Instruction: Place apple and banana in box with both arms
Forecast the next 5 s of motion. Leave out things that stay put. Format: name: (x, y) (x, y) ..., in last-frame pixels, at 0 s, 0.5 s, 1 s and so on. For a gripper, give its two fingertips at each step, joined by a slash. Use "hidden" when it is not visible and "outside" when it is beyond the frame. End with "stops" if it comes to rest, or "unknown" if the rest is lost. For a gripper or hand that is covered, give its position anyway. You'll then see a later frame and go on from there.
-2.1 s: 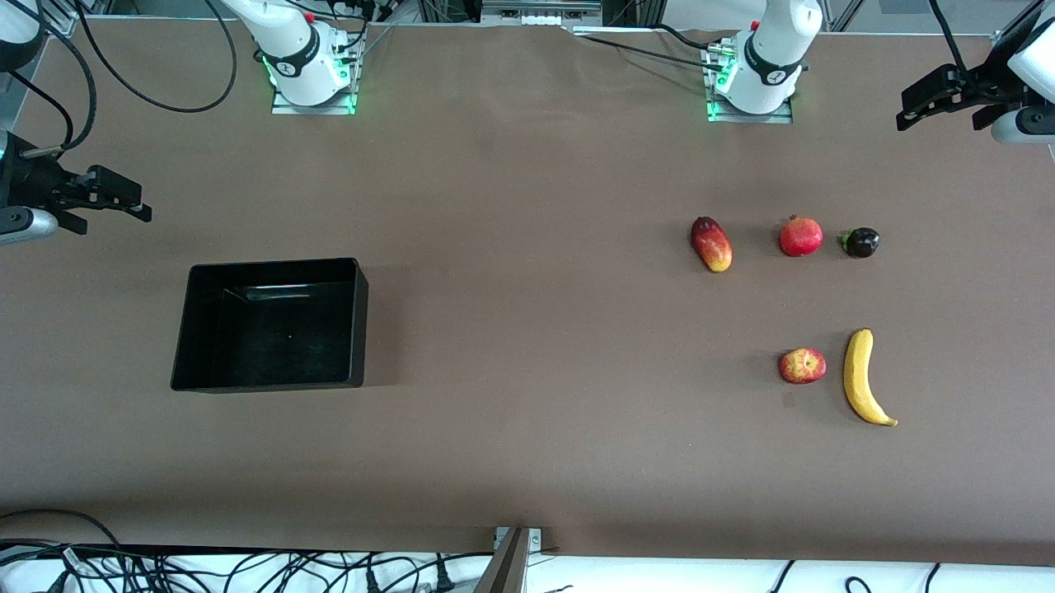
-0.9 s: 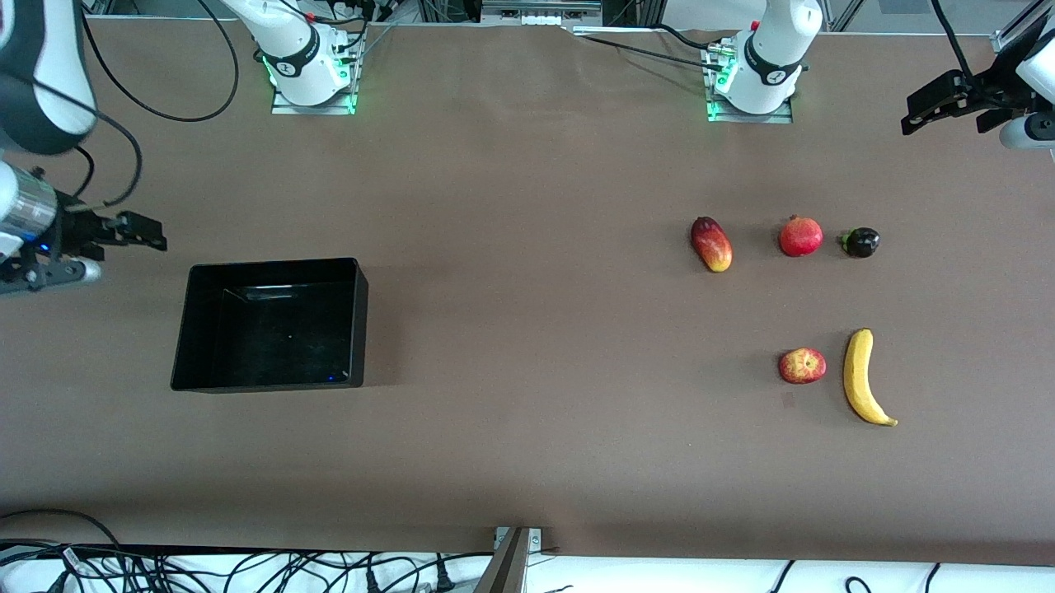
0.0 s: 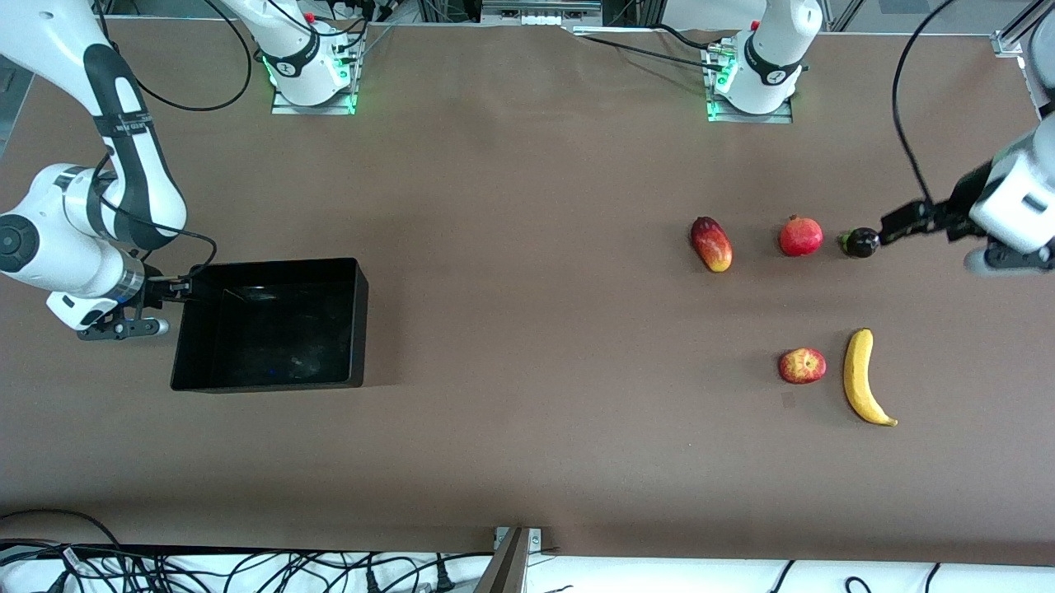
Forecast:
black box: (270, 324) (275, 324) (346, 320) (416, 315) (484, 313) (543, 317) (589, 321) stops
red-yellow apple: (803, 366) (803, 366) (802, 365) (802, 364) (801, 359) (800, 339) (799, 323) hidden hidden hidden hidden
robot's left gripper: (881, 240)/(944, 236) (846, 337)/(900, 332) (813, 385)/(860, 377) (783, 396)/(825, 386) (776, 384)/(816, 375) (780, 374)/(809, 367) (765, 333)/(796, 323) (678, 302)/(708, 290) (612, 291)/(643, 283) (585, 293)/(615, 287) (550, 294)/(579, 289)
robot's right gripper: (160, 303)/(206, 299) (185, 304)/(203, 303) (201, 313)/(203, 313) (283, 317)/(285, 317) (400, 291)/(402, 291) (477, 292)/(479, 292) (509, 290)/(511, 290) (490, 298)/(520, 299) (330, 311)/(382, 315) (211, 277)/(268, 280) (153, 217)/(212, 219)

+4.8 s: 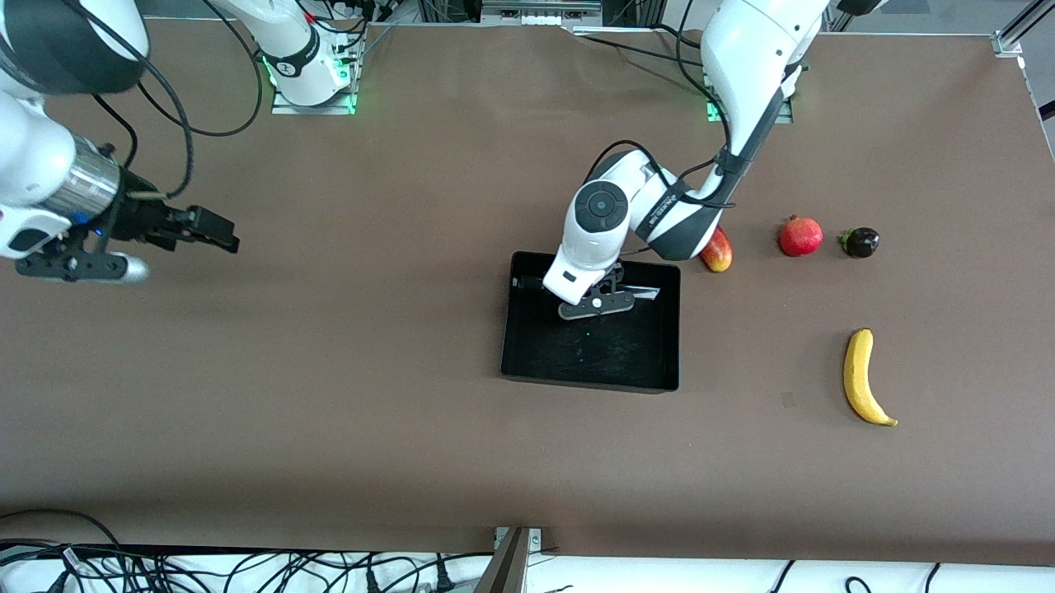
yellow banana: (862, 379) (862, 379) (862, 379) (862, 379) (862, 379) (862, 379) (862, 379) (860, 377) (801, 351) (713, 312) (644, 292)
robot's left gripper: (563, 293)/(593, 288) (549, 297)/(578, 291) (542, 299)/(574, 291) (569, 311)/(611, 295) (724, 352)/(772, 339) (857, 351)/(908, 353) (841, 366)/(886, 374) (850, 370)/(868, 373) (801, 342)/(818, 343) (691, 293)/(709, 294) (607, 280)/(624, 281)
robot's right gripper: (176, 245)/(233, 247) (142, 212)/(203, 211) (123, 214)/(185, 212) (120, 215)/(183, 213) (102, 217)/(169, 215) (92, 216)/(161, 215) (96, 220)/(164, 219) stops

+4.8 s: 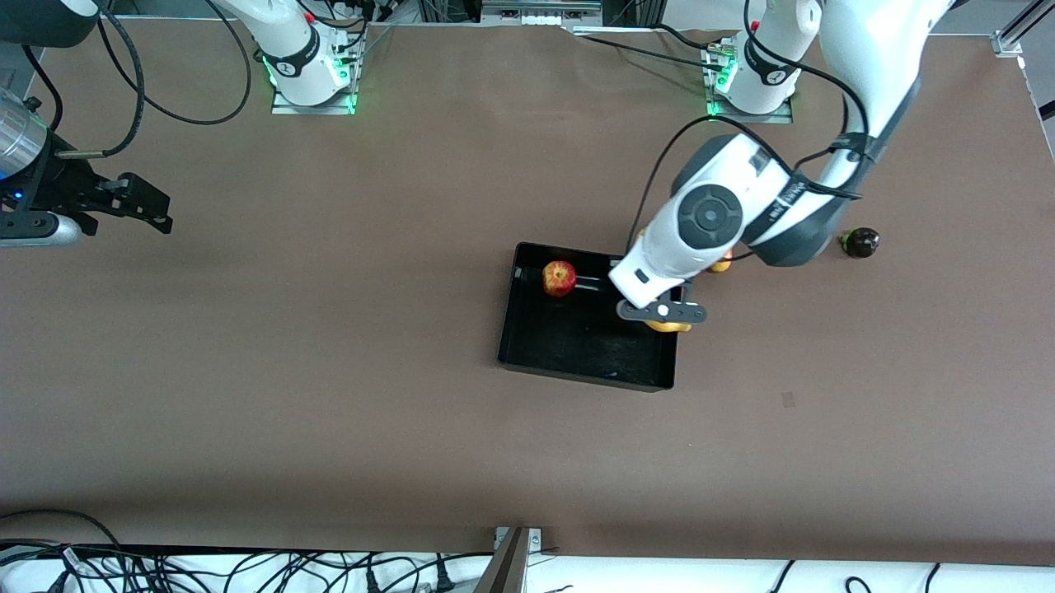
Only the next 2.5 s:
yellow banana: (651, 285) (627, 310) (617, 325) stops
robot's left gripper: (627, 278)/(645, 279) (598, 302)/(614, 302) (593, 322)/(609, 322) (595, 329)/(617, 328) (609, 331)/(654, 319) (665, 311)/(715, 291)

